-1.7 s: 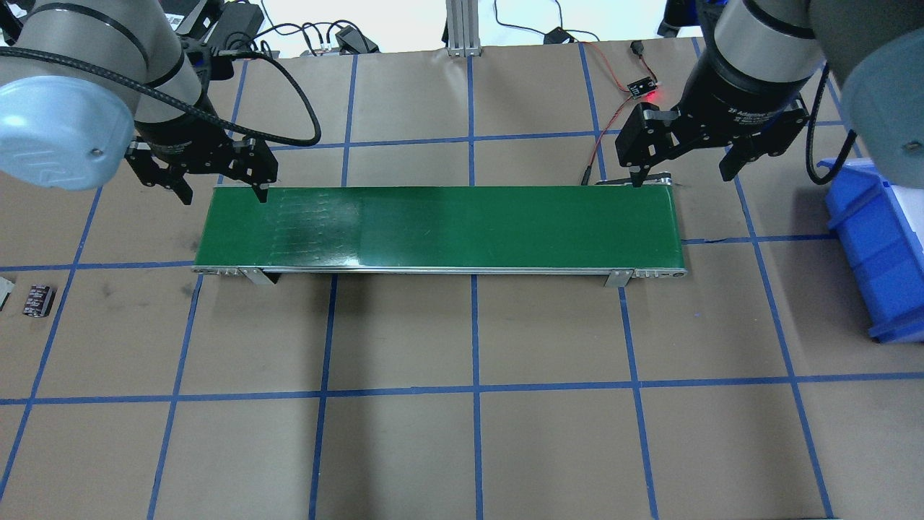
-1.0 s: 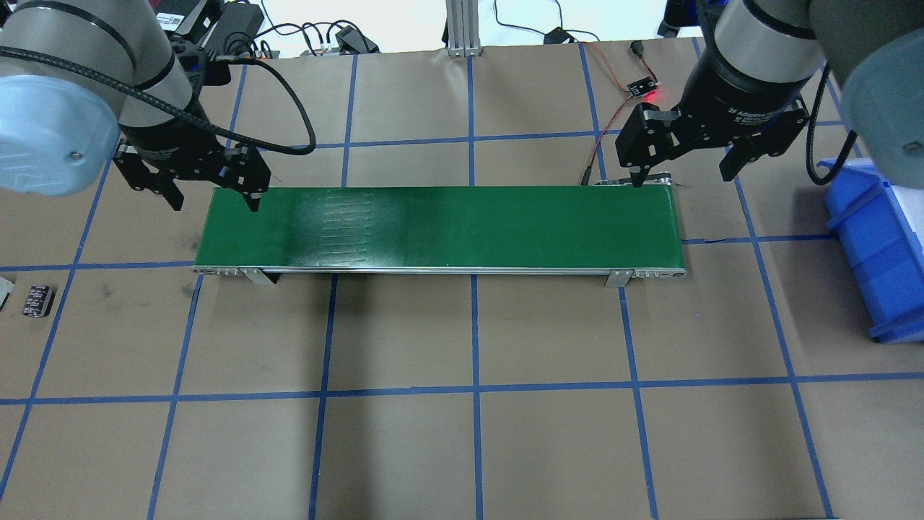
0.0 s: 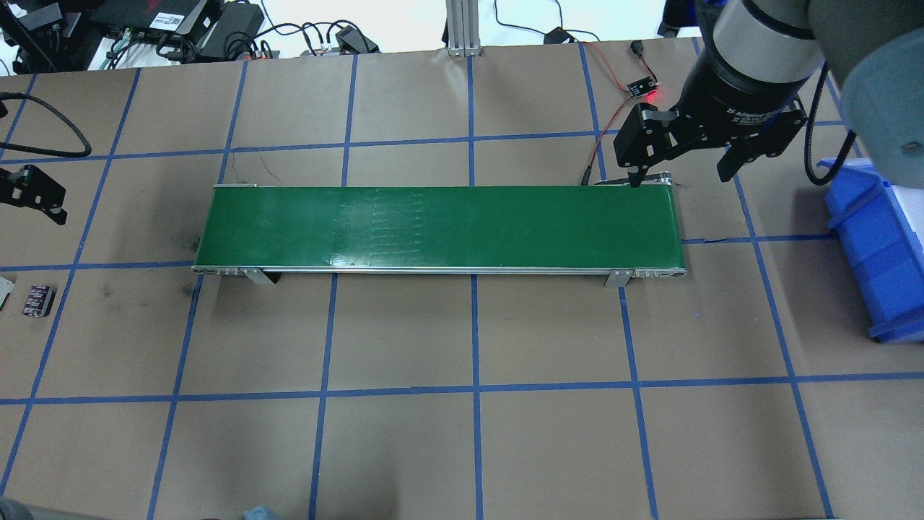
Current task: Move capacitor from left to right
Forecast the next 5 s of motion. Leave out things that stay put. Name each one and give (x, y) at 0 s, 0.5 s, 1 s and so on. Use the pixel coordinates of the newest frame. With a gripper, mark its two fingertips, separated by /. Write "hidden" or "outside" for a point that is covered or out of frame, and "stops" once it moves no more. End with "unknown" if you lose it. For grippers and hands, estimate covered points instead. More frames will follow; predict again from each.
small black capacitor: (39, 300) (39, 300) (39, 300) (39, 300) (39, 300) (39, 300) (38, 300) (10, 285) (56, 208) (172, 177) (220, 193)
robot's left gripper: outside/(65, 220) outside/(55, 249) (22, 278)/(66, 272) (20, 294)/(62, 287) (22, 303)/(62, 297) (21, 308)/(59, 303) (27, 310)/(57, 306) (2, 297)/(22, 297) (42, 201)/(62, 205) (178, 178)/(197, 181) (216, 202)/(234, 203)

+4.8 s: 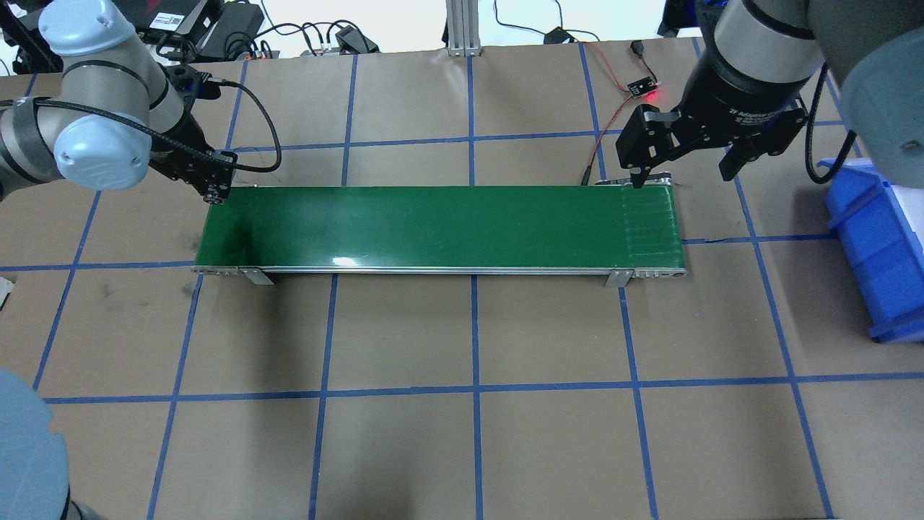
small black capacitor: (217, 189) (225, 199) (234, 209) (245, 208) (280, 208) (302, 208) (326, 208) (345, 208) (379, 208) (409, 208) (428, 208)
robot's left gripper: (209, 193)/(227, 195) (224, 212)/(242, 213) (216, 217)/(249, 214) (183, 199)/(244, 192) (153, 201)/(222, 194) (151, 203)/(221, 196) (150, 203)/(220, 197) (150, 204)/(220, 198) (152, 204)/(221, 199) (151, 202)/(220, 196) (151, 198)/(221, 191)
robot's right gripper: (638, 182)/(721, 176) (637, 182)/(719, 176) (638, 182)/(720, 176) (639, 172)/(721, 164) (639, 154)/(717, 150) (628, 139)/(694, 137) (607, 137)/(665, 140) (595, 163)/(649, 171) (601, 170)/(654, 176) (601, 179)/(653, 181) (601, 190)/(652, 189)

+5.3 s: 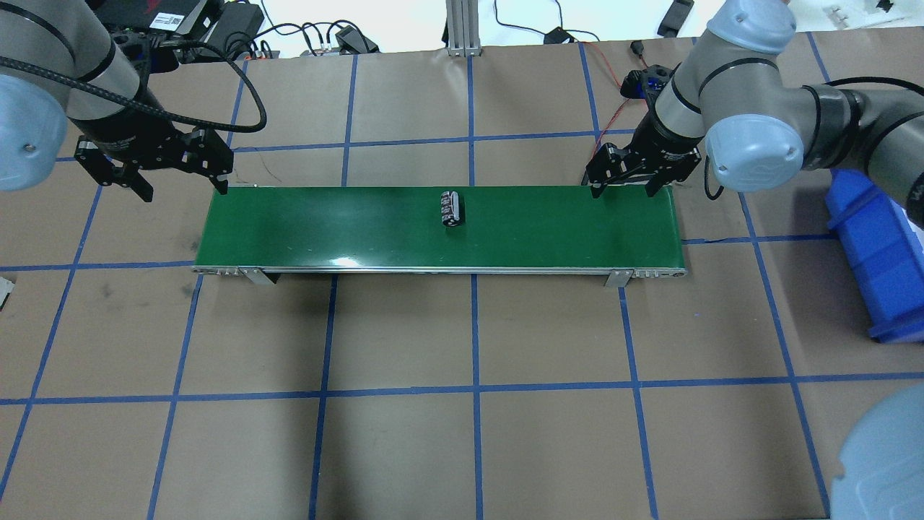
small black capacitor: (450, 208) (468, 208) (503, 208) (530, 208) (557, 208) (585, 208) (612, 206) (653, 188) (763, 145) (881, 157) (894, 181)
robot's left gripper: (154, 197)/(223, 190) (168, 195)/(235, 187) (160, 197)/(228, 191) (151, 200)/(220, 194) (152, 200)/(221, 195) (152, 200)/(222, 195) (155, 199)/(223, 194) (158, 197)/(226, 192) (174, 195)/(242, 193) stops
robot's right gripper: (600, 196)/(651, 196) (598, 197)/(650, 200) (596, 195)/(648, 201) (588, 193)/(641, 199) (581, 193)/(635, 199) (581, 202)/(633, 206) (601, 211)/(637, 210) (630, 199)/(649, 198) (745, 144)/(767, 143) (912, 160)/outside outside

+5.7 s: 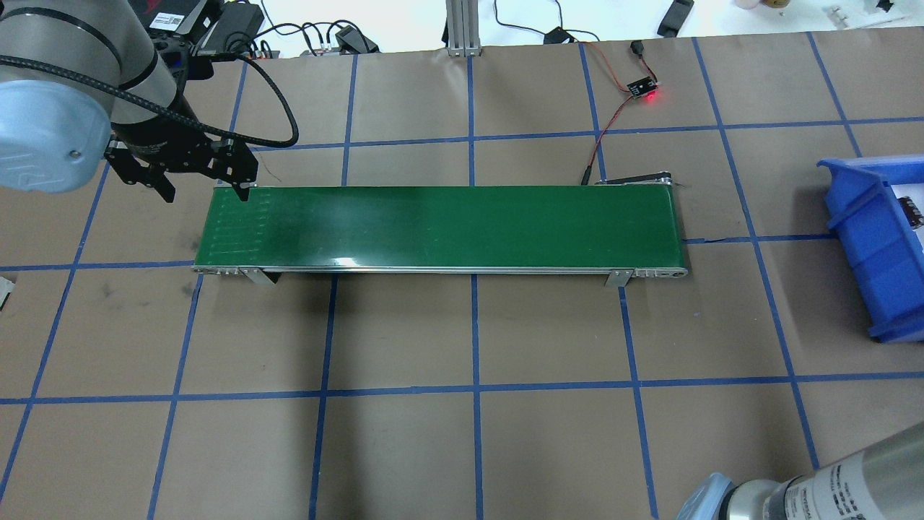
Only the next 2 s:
robot's left gripper: (176, 198)/(243, 197) (175, 194)/(244, 193) (188, 194)/(257, 193) (217, 195)/(283, 193) (218, 196)/(284, 194)
robot's right gripper: outside (919, 164)/outside (793, 155)/(876, 153) (642, 180)/(720, 181) (620, 192)/(697, 193)

